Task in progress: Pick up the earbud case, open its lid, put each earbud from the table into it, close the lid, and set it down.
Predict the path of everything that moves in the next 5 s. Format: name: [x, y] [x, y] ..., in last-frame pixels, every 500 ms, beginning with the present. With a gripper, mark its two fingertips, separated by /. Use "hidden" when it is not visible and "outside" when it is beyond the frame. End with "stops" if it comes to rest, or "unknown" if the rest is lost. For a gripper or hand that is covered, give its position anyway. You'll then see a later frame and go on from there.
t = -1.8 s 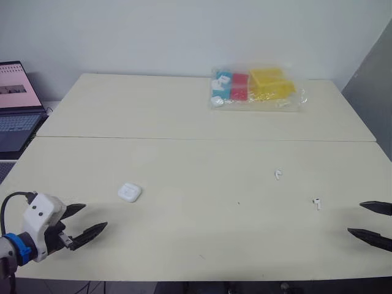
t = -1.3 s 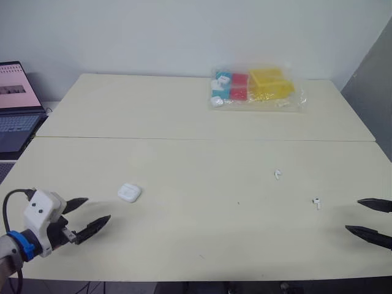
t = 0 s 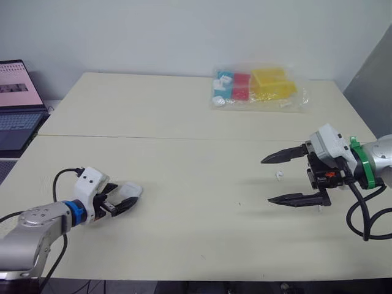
white earbud case: [129, 192] [129, 192] [137, 190] [184, 183] [220, 178] [223, 175] [224, 174] [230, 172] [242, 175] [238, 181] [235, 183]
left gripper: [118, 185]/[138, 197] [125, 183]/[143, 195] [132, 182]/[147, 194] [181, 173]/[191, 192] [222, 165]/[224, 190] [226, 162]/[226, 189] [227, 160]/[229, 188] [219, 162]/[223, 190] [205, 170]/[213, 196] [222, 166]/[231, 194] [227, 170]/[234, 192]
right gripper: [261, 162]/[268, 200] [258, 163]/[265, 201] [253, 155]/[258, 192] [247, 148]/[242, 177] [236, 170]/[225, 186] [223, 176]/[216, 186] [223, 176]/[218, 182] [228, 176]/[225, 181] [242, 174]/[239, 183] [239, 174]/[237, 188] [237, 175]/[235, 189]

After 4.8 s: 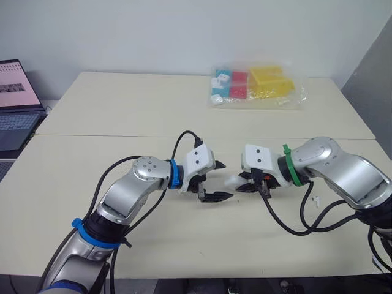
white earbud case: [236, 183] [234, 183] [234, 183] [233, 180] [235, 171] [235, 174] [238, 176] [227, 175] [225, 175] stops
white earbud: [317, 203] [317, 203] [317, 203] [317, 203] [317, 203] [317, 203] [317, 203] hidden [315, 201] [310, 202] [300, 203]
left gripper: [226, 167]/[233, 195] [230, 174]/[235, 189] [231, 175]/[236, 187] [228, 175]/[235, 185] [229, 168]/[237, 178] [229, 170]/[236, 180] [231, 177]/[239, 187] [221, 177]/[229, 185] [220, 177]/[227, 185] stops
right gripper: [238, 175]/[235, 189] [236, 175]/[234, 189] [233, 173]/[233, 193] [248, 156]/[251, 187] [239, 152]/[241, 186] [236, 144]/[236, 177] [242, 142]/[241, 174] [301, 170]/[285, 188] [321, 187]/[302, 197] [315, 195]/[301, 202] [300, 198]/[294, 206]

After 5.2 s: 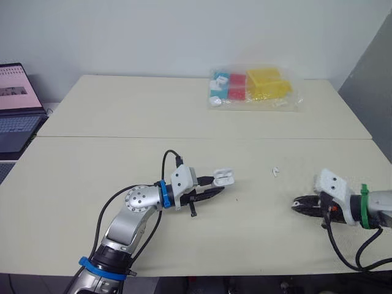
white earbud case: [223, 178] [220, 183] [220, 183] [222, 185] [223, 186] [224, 184] [226, 174] [229, 161] [231, 160] stops
white earbud: [296, 204] [318, 213] [319, 213] [319, 213] [319, 214] [308, 202] [276, 172] [242, 148] [237, 151] [238, 154] [239, 157]
left gripper: [218, 179]/[225, 187] [216, 183]/[222, 192] [216, 184]/[222, 193] [217, 186]/[223, 194] [218, 187]/[224, 196] [219, 185]/[225, 194] [221, 176]/[228, 184] [224, 163]/[233, 171] [225, 162]/[235, 169] stops
right gripper: [294, 200]/[292, 207] [313, 209]/[317, 217] [310, 205]/[315, 222] [315, 197]/[318, 221] [315, 204]/[316, 221] [304, 196]/[304, 208] [273, 167]/[271, 176] [240, 141]/[235, 149] [237, 144]/[231, 152] [241, 145]/[233, 157] [245, 146]/[235, 162]

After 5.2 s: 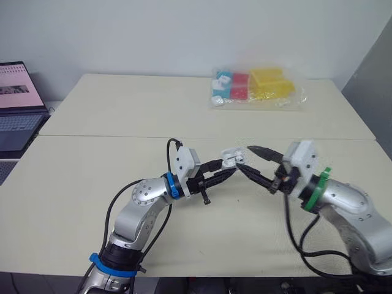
white earbud case: [233, 158] [227, 161] [225, 163] [223, 165] [220, 168] [218, 171] [218, 173] [218, 172] [220, 172] [223, 173] [224, 173]
white earbud: [239, 159] [233, 162] [231, 163] [230, 165] [226, 168] [225, 171] [224, 174] [225, 173] [227, 173] [229, 173] [230, 175]
white earbud: hidden hidden [277, 174] [280, 183] [284, 198] [299, 214] [303, 215] [310, 217] [314, 218] stops
left gripper: [227, 161]/[236, 168] [221, 163]/[230, 171] [220, 165]/[228, 172] [218, 167]/[226, 175] [215, 170]/[223, 178] [212, 173]/[222, 180] [212, 175]/[221, 182] [213, 175]/[222, 182] [215, 174]/[223, 181] [217, 175]/[226, 182] [219, 176]/[227, 183]
right gripper: [247, 147]/[236, 164] [274, 159]/[263, 167] [283, 166]/[272, 167] [281, 177]/[275, 179] [281, 193]/[280, 199] [293, 211]/[296, 219] [299, 212]/[302, 220] [304, 212]/[309, 224] [305, 202]/[310, 223] [309, 202]/[315, 227] [309, 207]/[313, 230]

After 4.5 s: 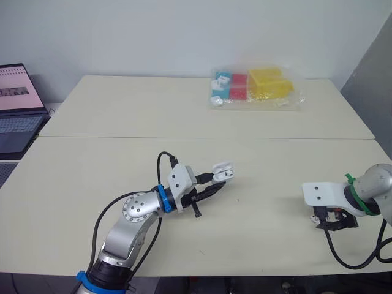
white earbud case: [223, 173] [224, 173] [224, 173] [229, 162] [232, 153] [232, 151] [232, 149] [232, 149] [230, 148] [233, 149] [242, 162]
white earbud: [229, 173] [230, 175] [230, 175] [235, 163] [238, 154] hidden hidden hidden hidden [240, 149] [249, 162]
white earbud: [315, 219] [315, 219] [315, 219] [274, 176] [239, 141] [231, 143] [230, 147] [228, 148] [227, 150] [230, 152] [238, 164]
left gripper: [217, 175]/[226, 182] [219, 176]/[227, 183] [219, 176]/[227, 183] [223, 165]/[232, 172] [226, 155]/[237, 162] [227, 152]/[237, 160] [227, 152]/[237, 159] [226, 152]/[236, 159] [225, 151]/[235, 157] [227, 152]/[237, 159] [235, 163]/[245, 172]
right gripper: [309, 202]/[315, 227] [309, 207]/[313, 230] [311, 215]/[314, 223] [271, 171]/[270, 179] [237, 136]/[233, 144] [231, 137]/[225, 145] [230, 142]/[224, 148] [229, 144]/[222, 152] [234, 142]/[222, 157] [248, 134]/[237, 150] [245, 139]/[243, 144]

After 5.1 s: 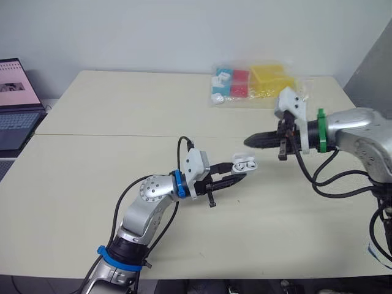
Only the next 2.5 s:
white earbud case: [244, 164] [243, 170] [242, 175] [235, 167] [230, 182] [226, 181]
left gripper: [237, 165]/[246, 175] [237, 168]/[246, 178] [236, 171]/[244, 181] [230, 165]/[238, 171] [228, 180]/[234, 184] [191, 176]/[201, 193]
right gripper: [245, 140]/[244, 143] [242, 154]/[241, 157] [242, 162]/[241, 165] [255, 163]/[254, 165] [253, 184]/[252, 186] [258, 173]/[255, 198]

